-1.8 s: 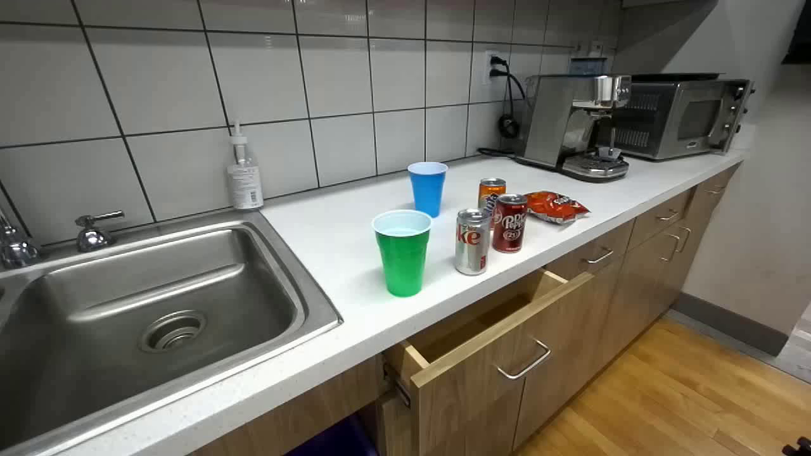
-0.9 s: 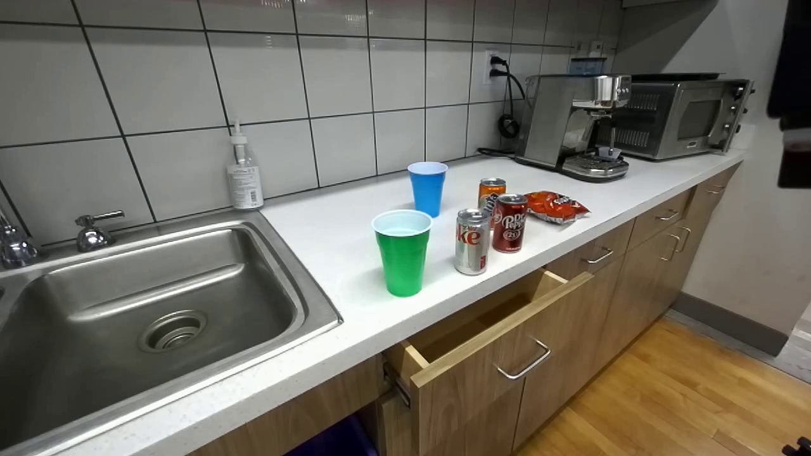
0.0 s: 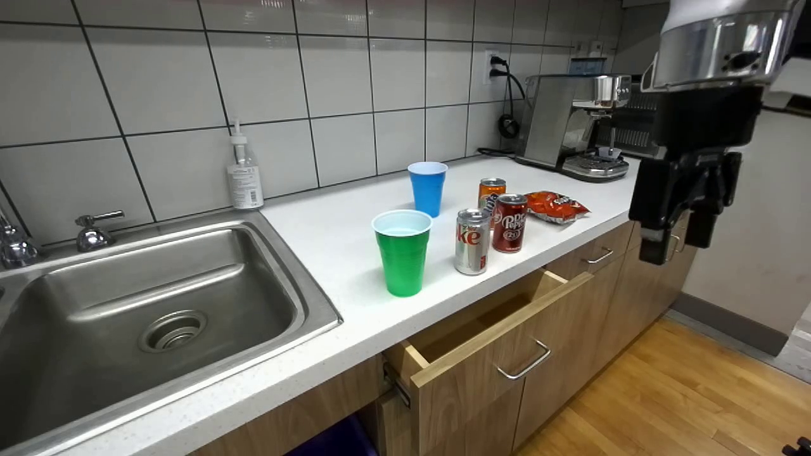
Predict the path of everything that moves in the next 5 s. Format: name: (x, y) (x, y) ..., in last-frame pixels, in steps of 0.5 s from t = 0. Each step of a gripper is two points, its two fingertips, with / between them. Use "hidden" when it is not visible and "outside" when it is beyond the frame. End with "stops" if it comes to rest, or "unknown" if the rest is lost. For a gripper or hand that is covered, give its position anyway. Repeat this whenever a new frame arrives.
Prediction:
gripper: (693, 244)/(656, 261) (640, 260)/(605, 281) (613, 263)/(579, 284) (613, 263)/(579, 284) (593, 269)/(559, 289) (571, 280)/(539, 301) (551, 278)/(522, 302) (538, 283)/(509, 307) (535, 294)/(506, 317) stops

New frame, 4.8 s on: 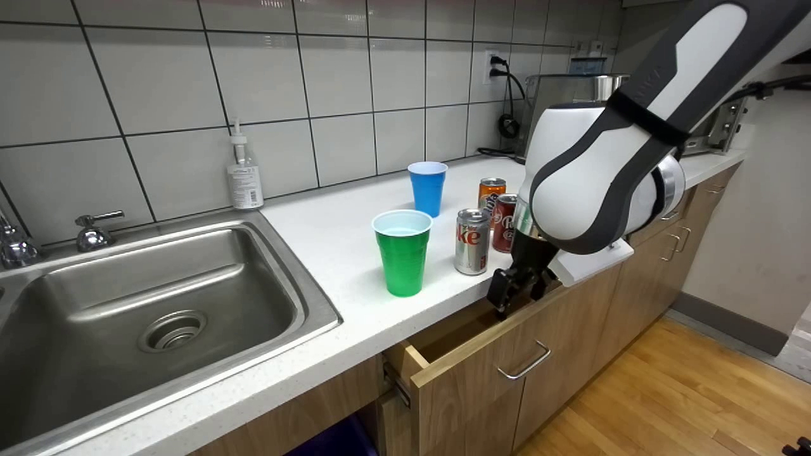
wooden drawer with metal handle: (476, 345) (480, 346) (484, 348) (489, 350) (501, 355) (513, 361) (523, 365) (526, 366) (528, 367) stops
gripper: (533, 299)/(502, 318) (537, 302)/(506, 322) (540, 304)/(510, 325) (545, 307)/(515, 329) (563, 320)/(533, 344) (589, 339)/(560, 368) (604, 350)/(576, 381) (607, 351)/(579, 383) (615, 357)/(587, 391) (614, 354)/(587, 389) (612, 317)/(583, 349)

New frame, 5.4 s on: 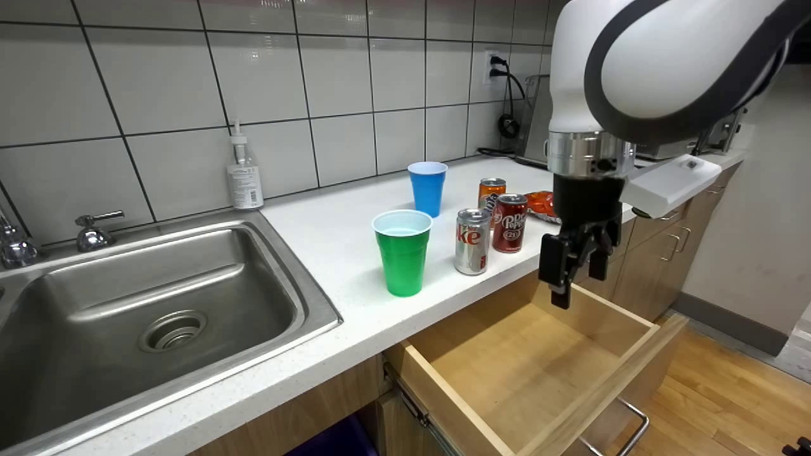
gripper: (594, 279)/(563, 306) (566, 229)/(533, 251) (554, 219)/(521, 239) (554, 219)/(521, 239) (547, 221)/(515, 242) (532, 215)/(501, 234) (524, 208)/(492, 227) (521, 204)/(489, 223) (520, 203)/(488, 222) (520, 204)/(488, 223) (515, 199)/(483, 217)

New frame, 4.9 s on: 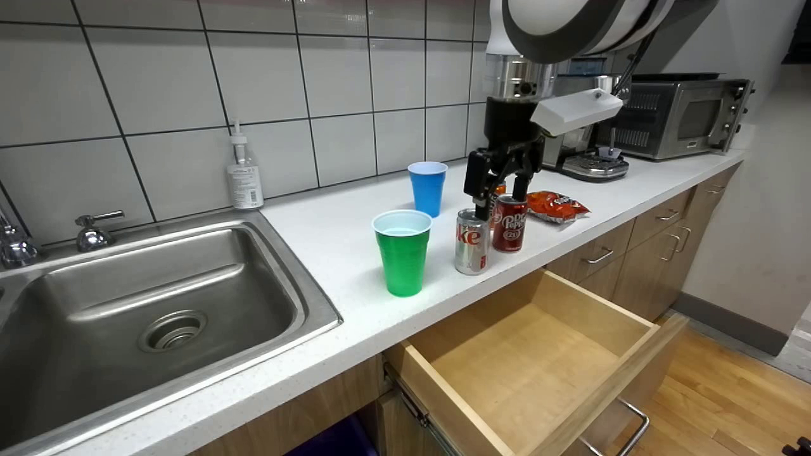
silver Diet Coke can: (473, 242) (473, 242) (473, 242) (473, 242) (473, 242) (473, 242) (473, 241) (475, 241) (477, 242) (480, 243) (491, 257)
gripper: (516, 200)/(484, 218) (505, 198)/(474, 217) (495, 202)/(465, 221) (488, 208)/(460, 228) (484, 217)/(457, 237) (481, 223)/(460, 240) (479, 226)/(462, 240) (480, 220)/(464, 234) (482, 212)/(466, 227) (482, 224)/(470, 241) (486, 236)/(479, 256)

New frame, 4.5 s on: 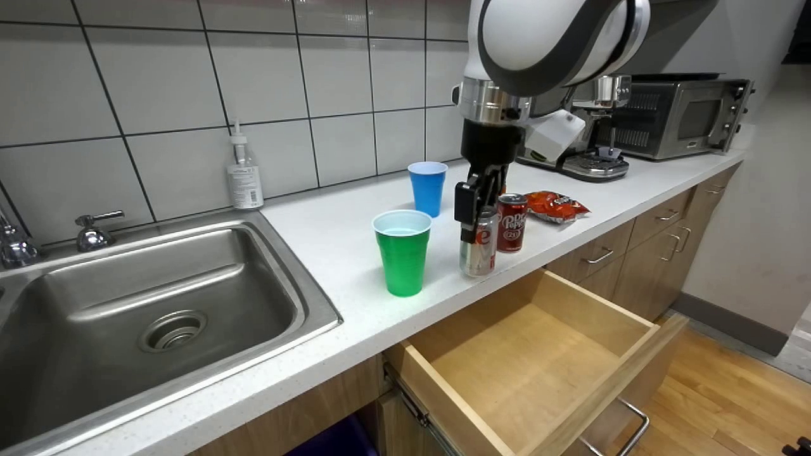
silver Diet Coke can: (479, 242) (490, 256) (501, 270) (512, 285) (506, 308) (501, 331) (497, 348) (501, 360) (502, 367) (503, 371) (505, 375)
gripper: (482, 223)/(470, 239) (485, 236)/(478, 256) (498, 248)/(498, 271) (507, 265)/(511, 289) (507, 288)/(514, 314) (496, 313)/(505, 343) (489, 324)/(497, 354) (492, 335)/(500, 366) (493, 344)/(500, 375) (494, 348)/(503, 380) (496, 350)/(507, 384)

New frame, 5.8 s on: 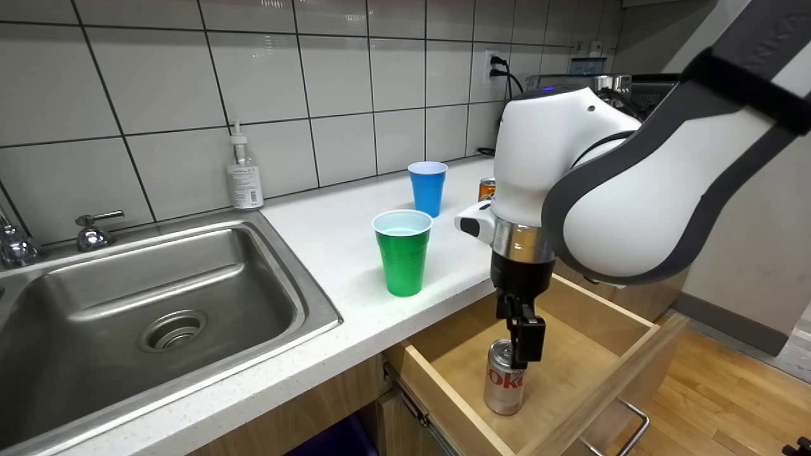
gripper: (500, 319)/(517, 365) (527, 293)/(548, 334) (542, 247)/(554, 279) (531, 209)/(528, 231) (519, 198)/(497, 215) (519, 192)/(489, 205) (529, 180)/(497, 191) (535, 183)/(504, 194) (532, 191)/(503, 203) (527, 198)/(500, 211) (523, 204)/(496, 217)

